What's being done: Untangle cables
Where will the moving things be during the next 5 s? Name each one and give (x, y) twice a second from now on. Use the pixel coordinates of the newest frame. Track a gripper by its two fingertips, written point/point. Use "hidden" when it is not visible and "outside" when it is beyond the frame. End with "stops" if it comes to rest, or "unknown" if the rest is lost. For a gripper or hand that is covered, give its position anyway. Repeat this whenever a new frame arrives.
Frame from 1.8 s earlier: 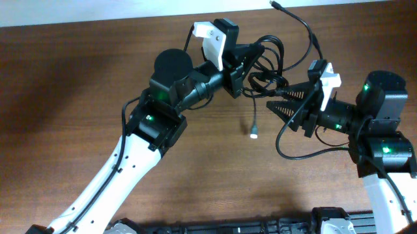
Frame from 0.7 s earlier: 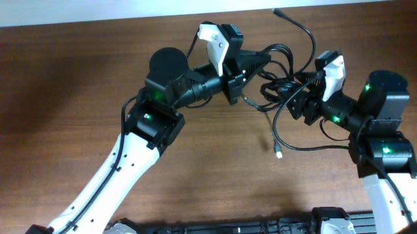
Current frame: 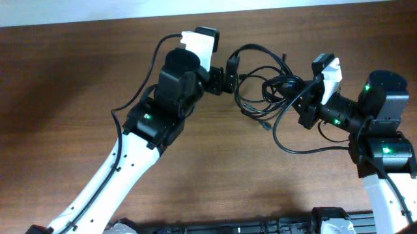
medium black cable: (268, 91) (264, 98) (260, 106) (259, 108) (258, 109) (257, 108) (255, 97) (255, 90) (261, 88) (273, 84) (284, 80)
long black cable: (262, 83) (259, 90) (256, 97) (255, 100) (254, 102) (253, 102) (252, 91) (253, 84) (259, 82) (271, 80) (283, 77)
short thin black cable: (270, 94) (265, 104) (259, 114) (258, 116) (258, 118) (257, 118) (253, 106) (251, 99) (257, 100) (268, 103) (279, 107)
robot's left gripper: (203, 48)/(239, 59) (241, 79)/(255, 110) (264, 100)/(265, 110) (268, 100)/(268, 105) (270, 96)/(271, 110) (270, 93)/(271, 105) (265, 79)/(266, 79) (256, 64)/(257, 65) (258, 61)/(258, 62) (282, 66)/(282, 67) (288, 68)/(289, 69)
robot's right gripper: (281, 86)/(281, 86) (280, 82)/(280, 82) (270, 97)/(270, 97) (270, 99)/(270, 99) (269, 100)/(269, 100) (269, 103)/(269, 102) (270, 113)/(276, 86) (288, 95)/(301, 75) (290, 113)/(289, 92) (280, 96)/(287, 87) (284, 93)/(291, 89)

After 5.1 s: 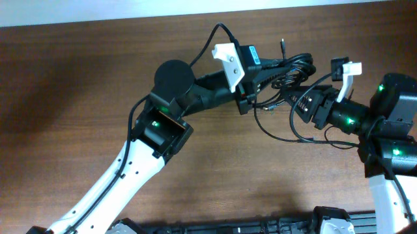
medium black cable: (287, 79) (285, 83) (286, 82) (280, 86) (266, 68) (287, 84) (284, 84) (275, 85) (272, 87) (263, 84) (274, 98)
long black cable: (285, 77) (282, 80) (283, 80) (278, 84) (265, 66) (284, 82) (282, 82) (273, 83) (271, 84) (262, 83) (272, 99)
short thin black cable: (281, 107) (276, 113) (278, 114) (272, 119) (259, 98) (276, 116) (272, 118) (265, 115) (258, 109) (251, 110) (258, 114)
robot's left gripper: (288, 67)/(288, 67) (285, 71)/(286, 72) (285, 73)/(285, 74) (285, 69)/(285, 70) (264, 50)/(264, 51) (288, 71)/(288, 72) (282, 62)/(283, 63) (272, 50)/(273, 51) (279, 58)/(280, 59) (272, 57)/(272, 58) (275, 66)/(275, 66)
robot's right gripper: (284, 93)/(291, 89) (286, 90)/(293, 87) (291, 86)/(300, 85) (281, 97)/(283, 92) (278, 102)/(286, 93) (280, 96)/(285, 88) (282, 93)/(282, 93) (282, 105)/(282, 105) (284, 108)/(284, 108) (274, 114)/(287, 99) (283, 100)/(284, 100)

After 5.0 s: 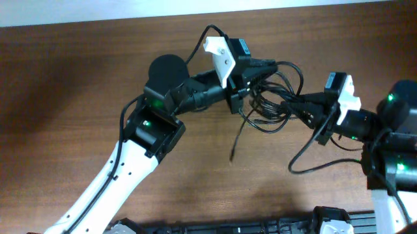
medium black cable: (274, 98) (272, 111) (269, 124) (266, 132) (261, 115) (266, 113) (261, 93) (262, 89) (274, 117) (225, 110) (223, 116)
long black cable: (272, 99) (270, 114) (268, 127) (266, 134) (260, 116) (265, 114) (259, 95) (259, 91) (271, 118) (222, 117) (222, 130)
short thin black cable: (258, 114) (262, 134) (264, 146) (264, 150) (254, 132) (257, 131) (256, 113) (259, 109) (272, 130) (270, 127) (268, 138)
robot's left gripper: (275, 66)/(275, 66) (253, 54)/(273, 90) (258, 96)/(262, 130) (264, 124)/(264, 126) (257, 103)/(257, 103) (261, 105)/(261, 105) (254, 59)/(254, 59) (258, 82)/(258, 82) (285, 116)/(285, 116) (199, 95)/(199, 95) (187, 69)/(195, 77)
robot's right gripper: (283, 100)/(284, 100) (284, 111)/(284, 111) (280, 128)/(280, 127) (279, 128)/(280, 128) (276, 139)/(286, 112) (283, 124)/(291, 109) (280, 137)/(282, 134) (281, 116)/(306, 84) (294, 90)/(327, 77) (339, 90)/(379, 91) (325, 91)/(362, 89)

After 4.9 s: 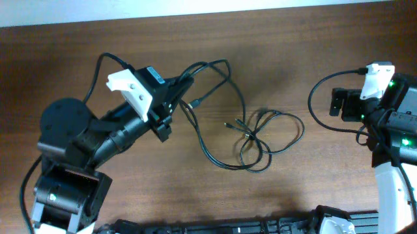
medium black cable: (223, 114) (223, 125) (223, 125) (223, 125) (223, 125) (223, 126) (223, 127) (224, 120) (225, 115) stops
long black cable: (220, 127) (227, 143) (227, 143) (227, 143) (227, 143) (227, 144) (227, 145) (230, 137) (231, 131) stops
robot's left gripper: (190, 77)/(191, 78) (162, 62)/(200, 87) (107, 89)/(147, 88) stops
robot's right gripper: (332, 91)/(371, 91) (313, 95)/(346, 90) (271, 120)/(290, 105) (228, 173)/(237, 153) (230, 179)/(240, 161) (236, 182)/(242, 171) (236, 181)/(242, 170) (239, 171)/(242, 162) (242, 165)/(245, 154) (239, 162)/(241, 153) (236, 158)/(236, 158)

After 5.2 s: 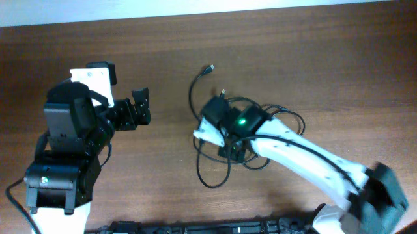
medium black cable: (223, 112) (291, 96) (358, 80) (382, 97) (394, 122) (392, 120) stops
long black cable: (230, 130) (228, 131) (225, 133) (225, 133) (225, 133) (225, 133) (225, 133) (223, 134) (231, 117) (260, 70) (293, 46)
short thin black cable: (270, 133) (259, 137) (248, 140) stops
robot's right gripper: (228, 142)/(228, 142) (275, 16)/(276, 16) outside outside outside (370, 67)/(394, 86) (254, 87)/(278, 76) (233, 113)/(251, 98) (241, 107)/(241, 107) (258, 40)/(258, 40) outside

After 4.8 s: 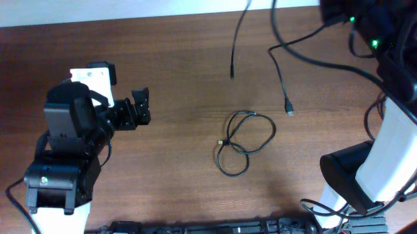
long black cable: (277, 42) (318, 51) (359, 59) (378, 66) stops
short thin black cable: (246, 142) (246, 142) (246, 142) (246, 142) (246, 142) (246, 142) (246, 142) (246, 142) (259, 126) (336, 122) (361, 134)
robot's right gripper: outside outside outside (396, 44)/outside (295, 80)/(323, 81) (241, 133)/(264, 122) (232, 155)/(253, 134) (237, 153)/(243, 145) (257, 123)/(257, 123) (400, 97)/(401, 97) outside

